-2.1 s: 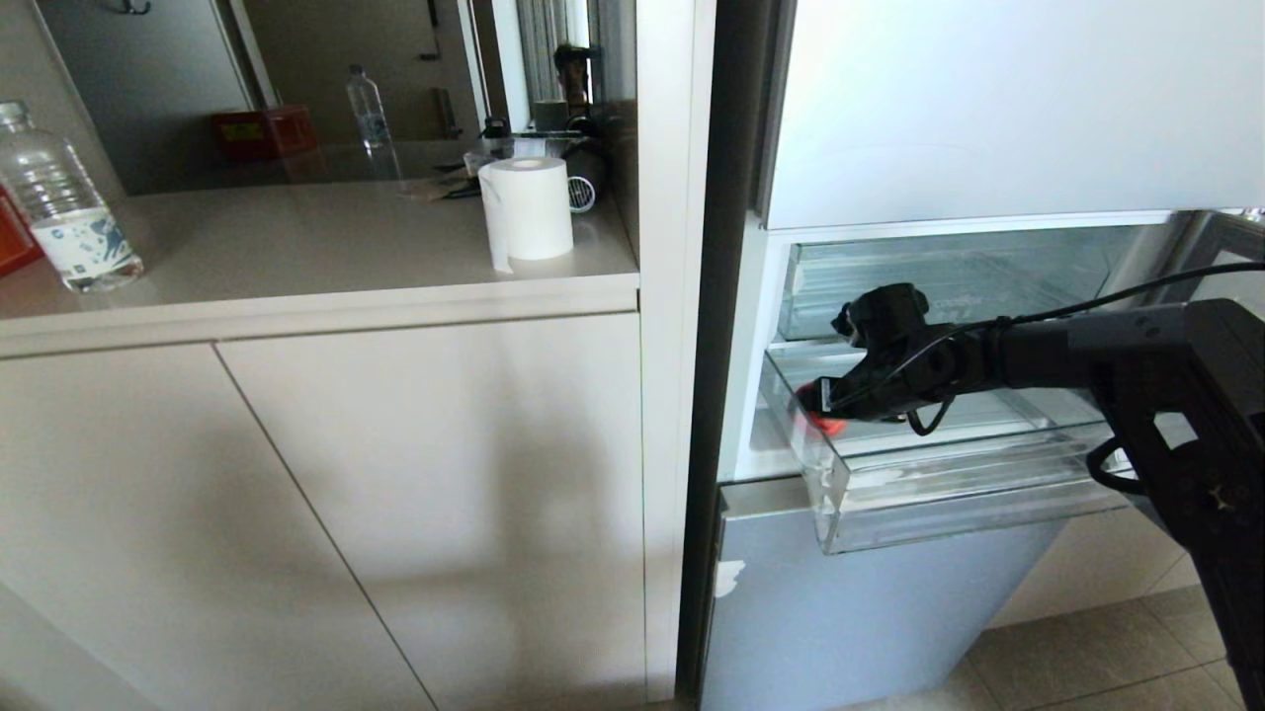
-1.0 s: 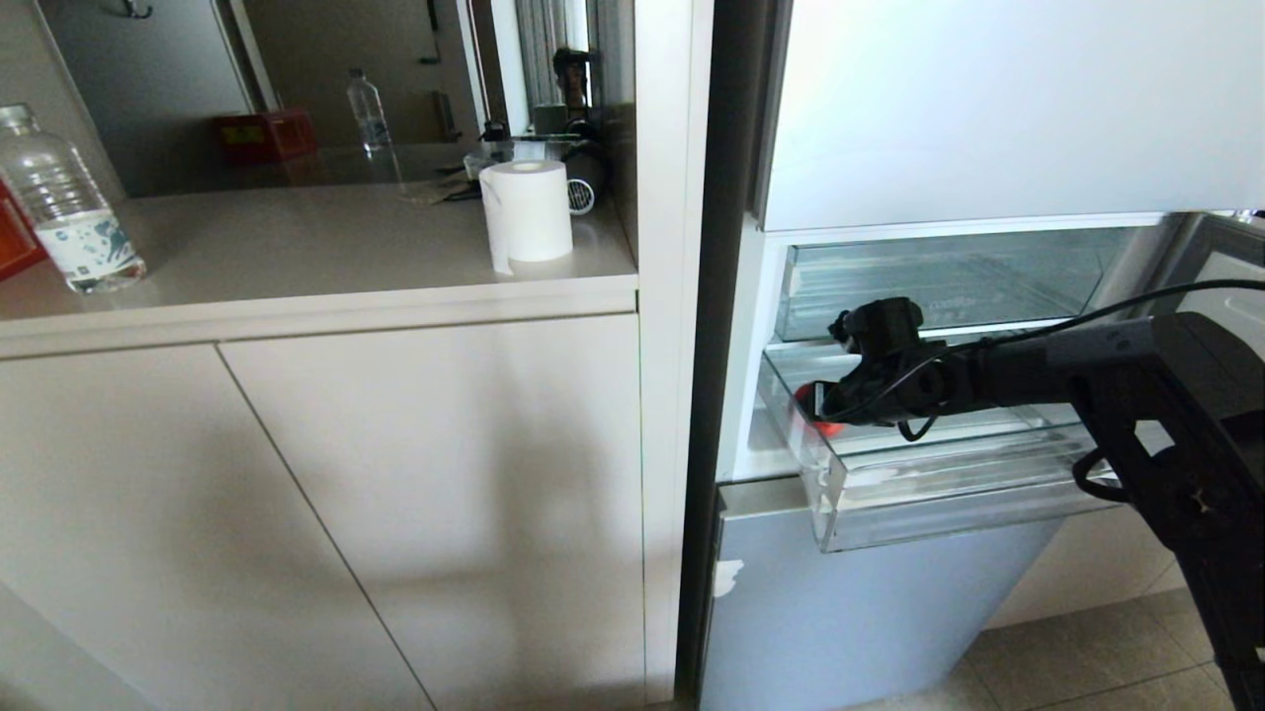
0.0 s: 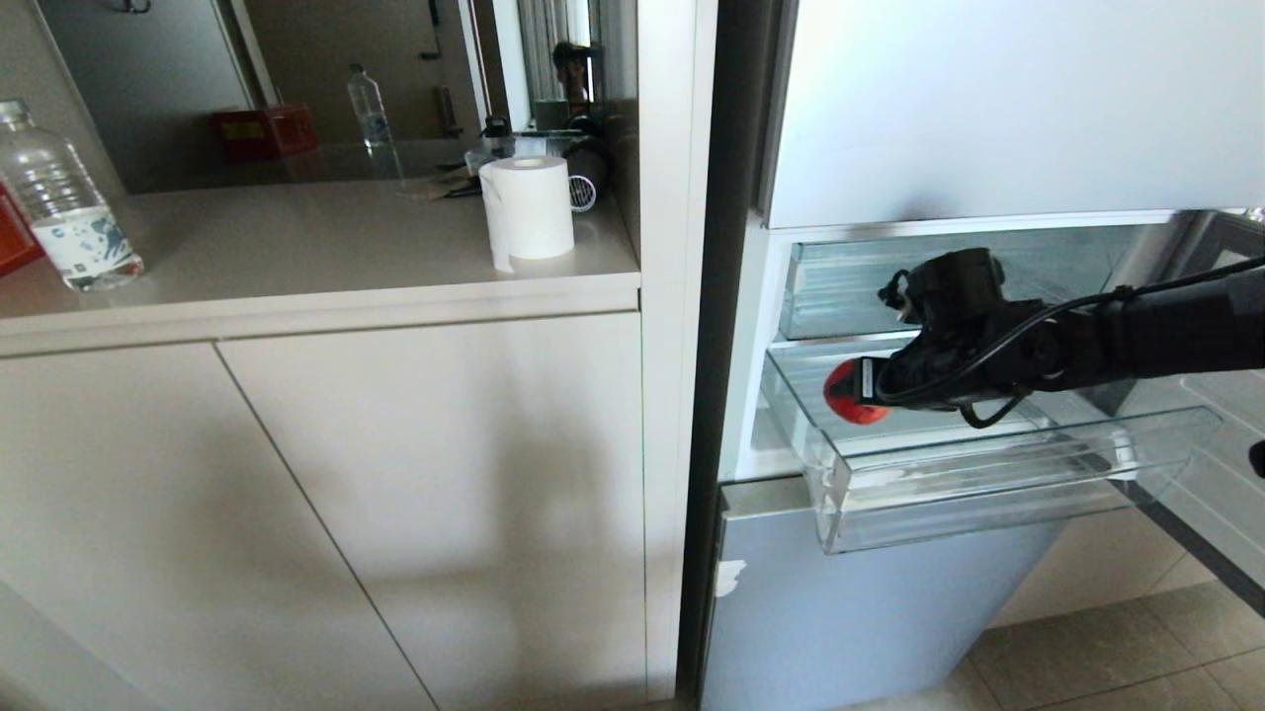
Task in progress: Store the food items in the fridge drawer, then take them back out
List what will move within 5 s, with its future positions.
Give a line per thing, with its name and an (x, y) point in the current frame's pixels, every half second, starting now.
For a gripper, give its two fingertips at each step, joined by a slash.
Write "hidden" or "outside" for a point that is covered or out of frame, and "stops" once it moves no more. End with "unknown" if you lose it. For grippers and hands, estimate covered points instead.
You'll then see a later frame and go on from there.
red apple: (856, 391) (923, 392) (1004, 403) hidden hidden hidden hidden hidden hidden hidden hidden
clear plastic fridge drawer: (961, 440) (961, 440) (961, 440) (961, 440) (942, 437) (804, 416) (710, 412) (635, 409) stops
silver fridge door: (1202, 399) (1202, 399) (1202, 399) (1202, 399) (1192, 398) (1119, 388) (1062, 374) (1016, 363) stops
black robot gripper: (828, 391)/(840, 377) (890, 392)/(904, 378) (963, 403)/(980, 387) outside outside outside outside outside outside outside outside

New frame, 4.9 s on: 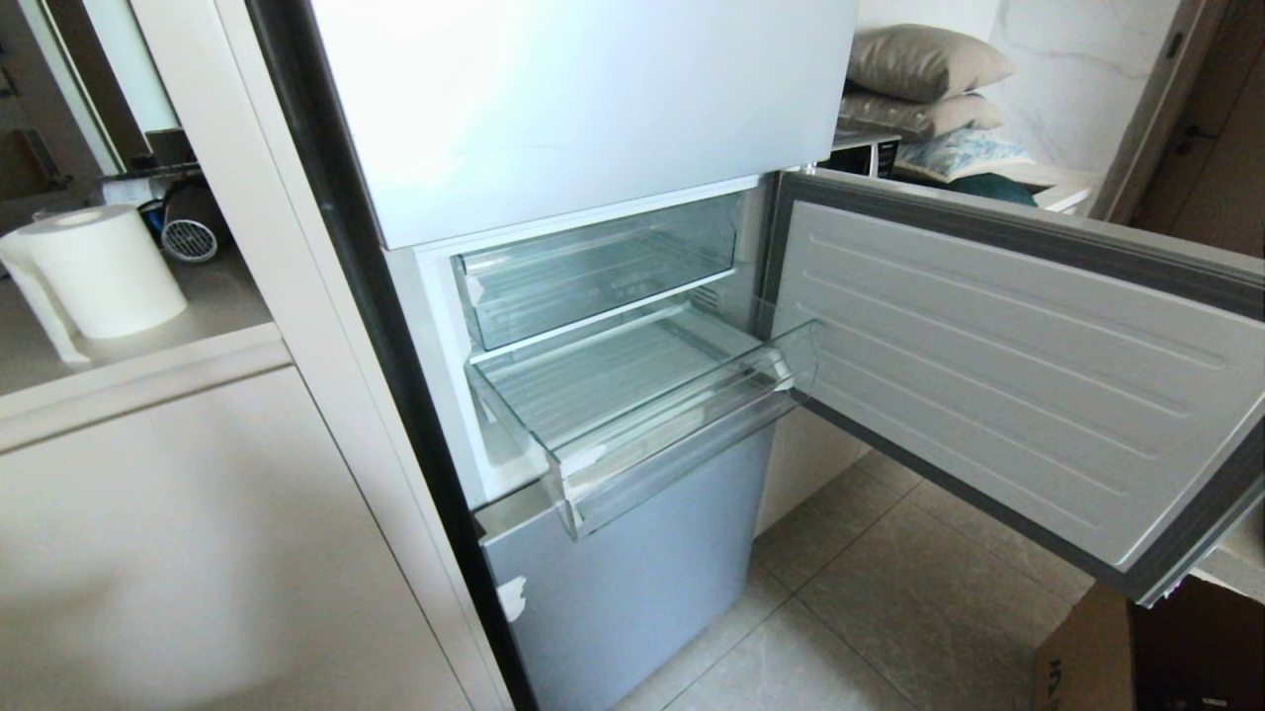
clear plastic fridge drawer: (635, 409) (635, 409) (635, 409) (635, 409) (716, 416) (818, 426) (920, 435) (993, 448) (1043, 458) stops
silver fridge door: (1016, 363) (1016, 363) (1016, 363) (1016, 363) (1062, 371) (1120, 382) (1178, 392) (1210, 424) (1229, 450) stops
black robot gripper: outside outside outside outside outside outside outside outside (1186, 609)/(1188, 601) (1127, 580)/(1129, 573) (1067, 552)/(1069, 546)

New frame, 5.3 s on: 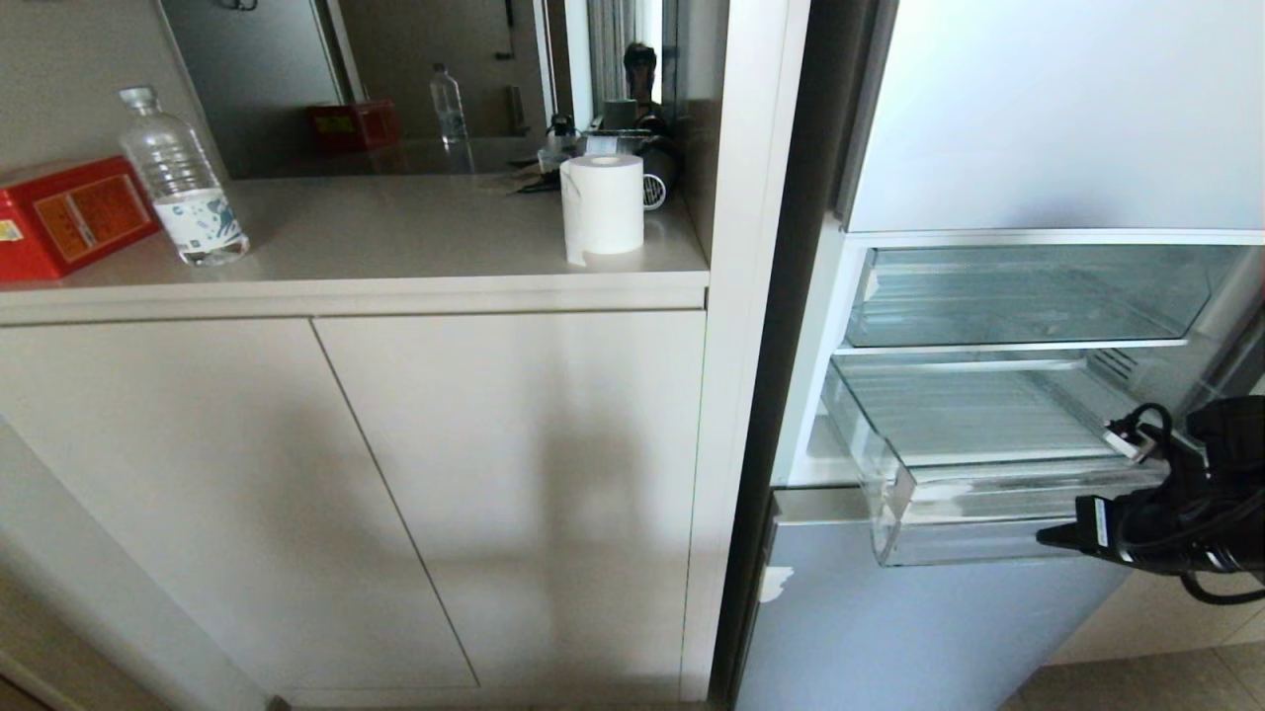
clear plastic fridge drawer: (1040, 456) (1018, 430) (997, 404) (993, 400) (992, 398) (990, 397) (990, 397) (990, 397) (990, 397) (927, 385) (771, 366)
silver fridge door: (1229, 450) (1229, 450) (1229, 450) (1229, 450) (1229, 450) (1229, 450) (1229, 450) (1229, 450) (1229, 450) (1200, 420) (1118, 382)
black robot gripper: (1036, 537)/(1038, 531) (986, 484)/(988, 479) (936, 432)/(938, 428) (971, 446)/(973, 441) (1020, 471)/(1021, 465) (1068, 496)/(1070, 488) outside outside outside outside outside

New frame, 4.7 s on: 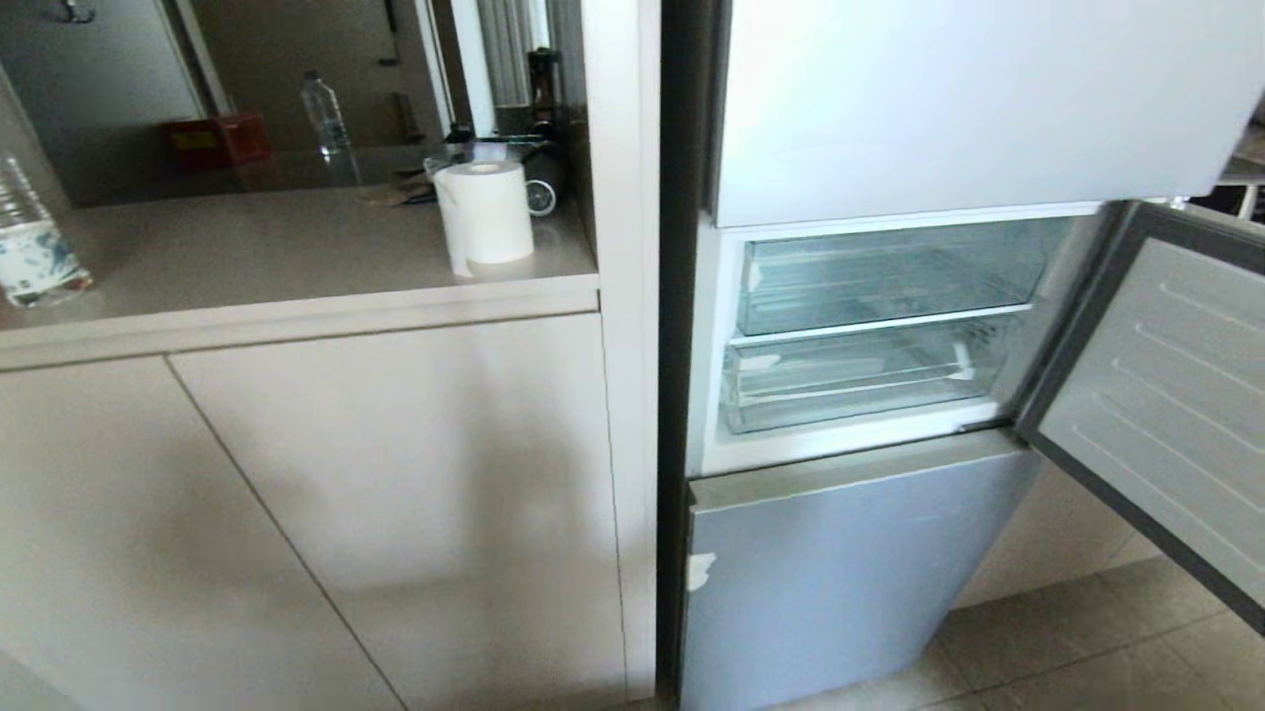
clear plastic fridge drawer: (864, 373) (689, 360) (632, 359) stops
silver fridge door: (1170, 389) (1072, 376) (1026, 367) (1026, 367) (1026, 367) (1026, 367) (1026, 367) (1026, 367) (1026, 370) (1024, 392) (1015, 419)

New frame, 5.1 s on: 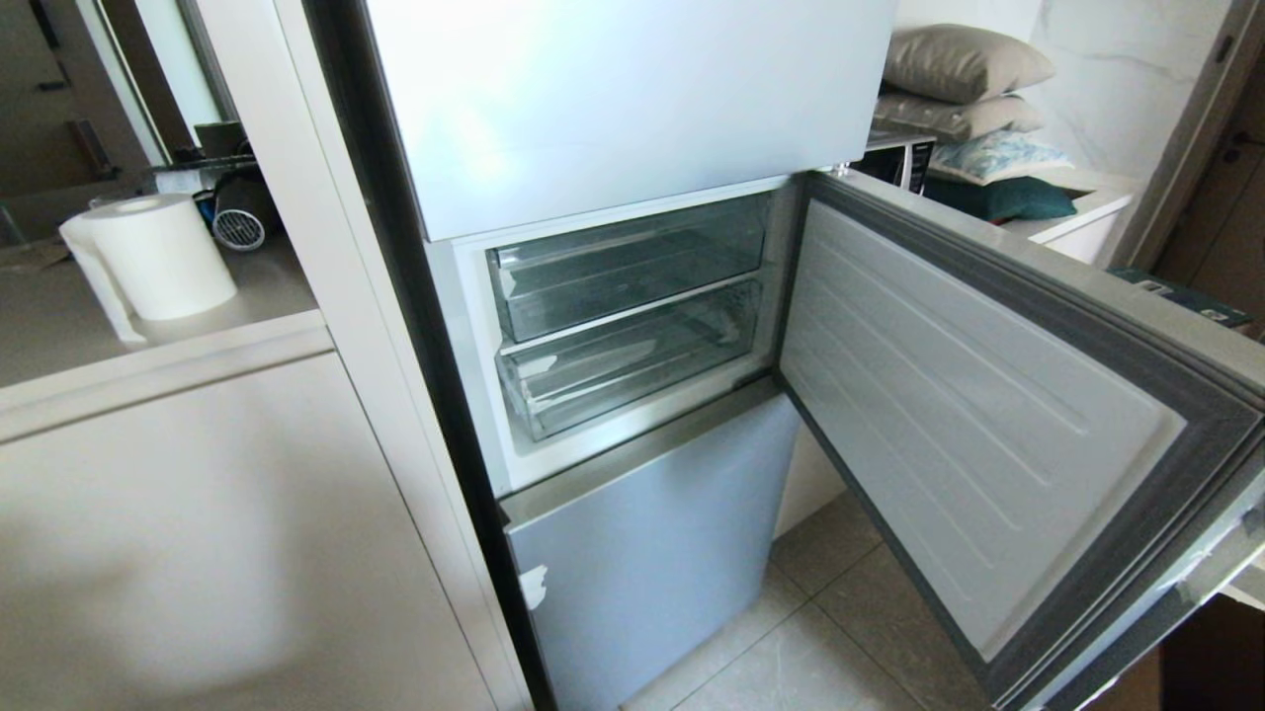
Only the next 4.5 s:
silver fridge door: (1012, 427) (968, 442) (900, 438) (798, 420) (677, 375) (640, 338) stops
black robot gripper: outside (1137, 403)/(1141, 396) (997, 384)/(1001, 376) (846, 375)/(850, 367) (720, 365)/(724, 357) (850, 407)/(855, 398) (1099, 458)/(1105, 448) outside outside outside

